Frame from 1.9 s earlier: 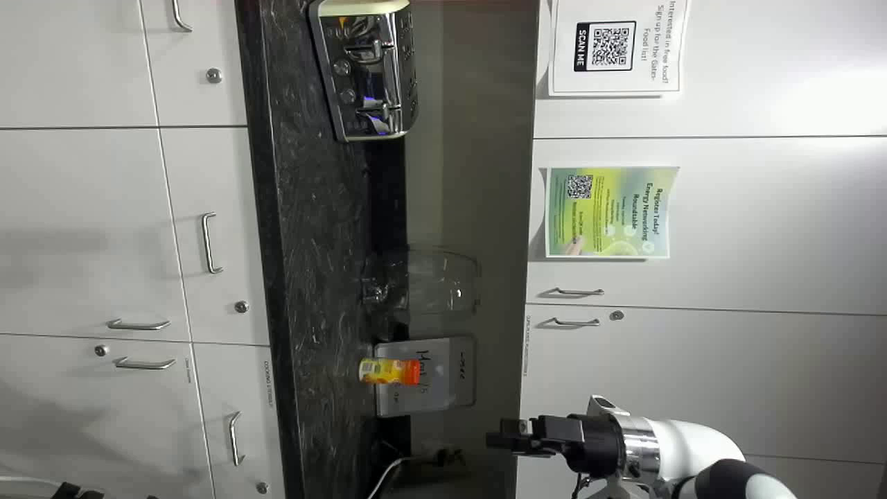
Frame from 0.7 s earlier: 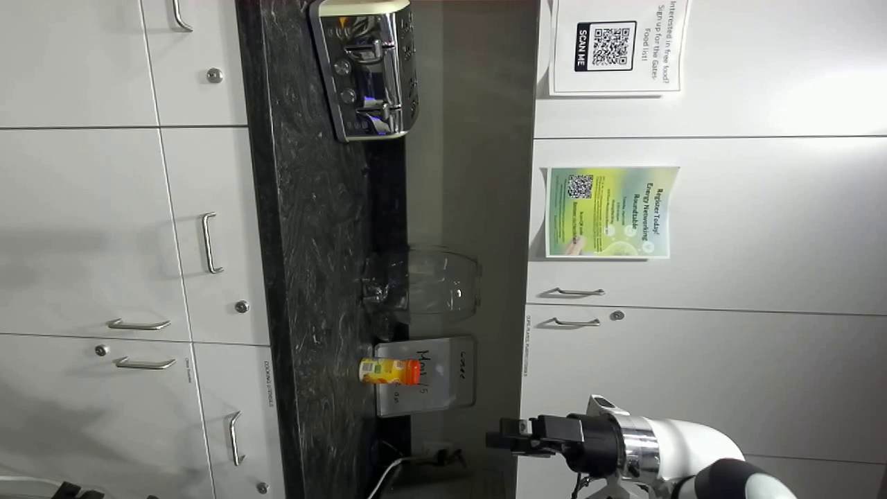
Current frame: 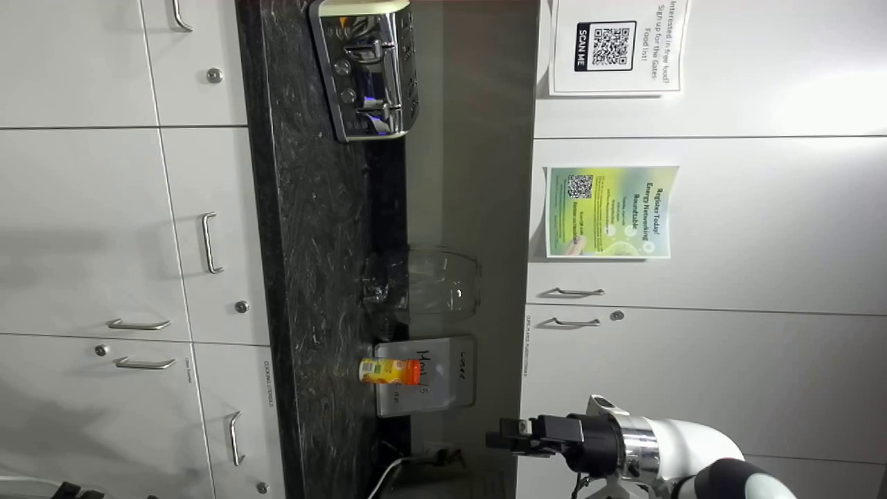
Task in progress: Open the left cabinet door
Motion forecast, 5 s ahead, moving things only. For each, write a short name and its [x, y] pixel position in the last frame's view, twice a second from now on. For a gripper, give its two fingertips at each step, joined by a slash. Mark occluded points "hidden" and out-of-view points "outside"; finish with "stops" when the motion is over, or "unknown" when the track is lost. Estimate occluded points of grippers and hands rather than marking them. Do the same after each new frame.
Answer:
gripper: [486, 437]/[499, 426] [528, 414]/[538, 401] [576, 393]/[580, 384] [574, 393]/[574, 394] [582, 387]/[581, 386] [601, 362]/[599, 353] [603, 330]/[605, 320] [602, 326]/[604, 316] [594, 324]/[601, 312] [588, 319]/[595, 310] [584, 312]/[590, 304]

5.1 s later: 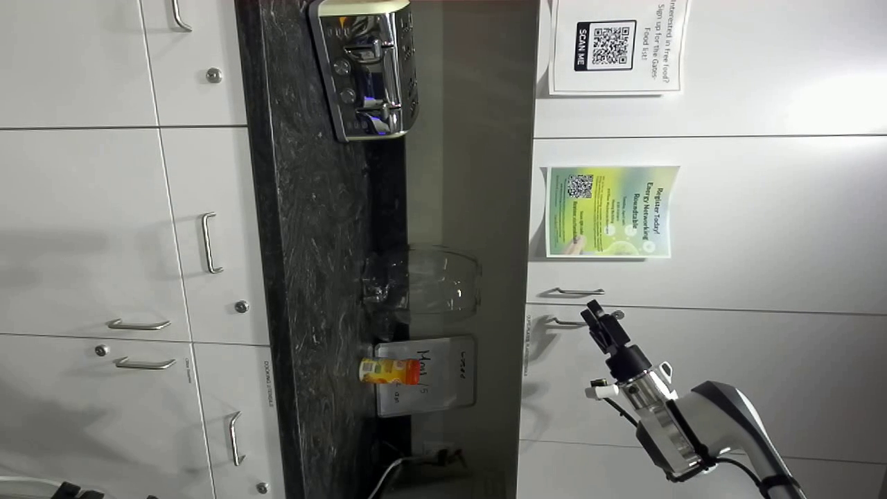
white cabinet door with green flyer: [718, 223] [718, 223] [718, 223] [718, 223] [720, 223] [722, 223] [724, 223] [724, 223] [726, 222] [729, 218] [732, 210]
gripper: [584, 312]/[589, 303] [589, 309]/[595, 299] [581, 291]/[587, 280] [577, 284]/[585, 274] [581, 286]/[585, 276] [587, 287]/[588, 275] [593, 286]/[588, 263] [597, 285]/[590, 258] [603, 283]/[597, 255] [619, 274]/[618, 240] [634, 247]/[639, 209]

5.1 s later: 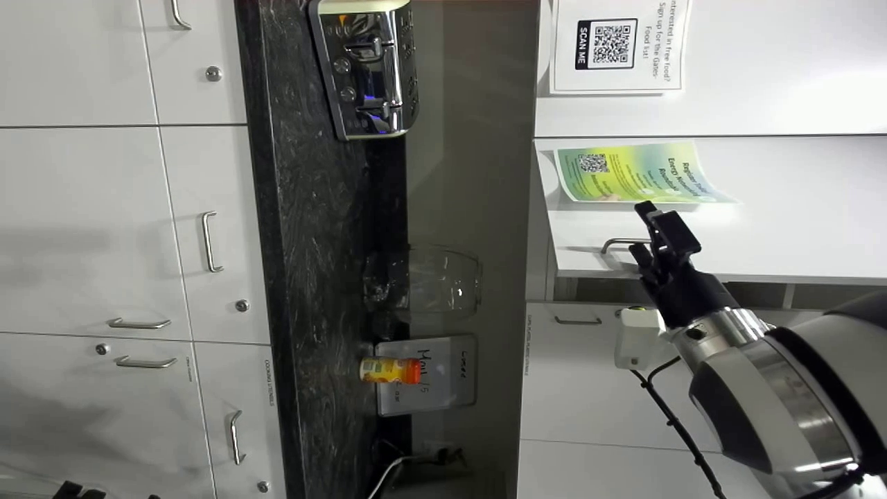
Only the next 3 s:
gripper: [634, 246]/[639, 208] [634, 247]/[637, 210] [643, 209]/[636, 161] [666, 234]/[653, 190] [651, 274]/[641, 241] [639, 296]/[636, 268] [620, 308]/[618, 283]

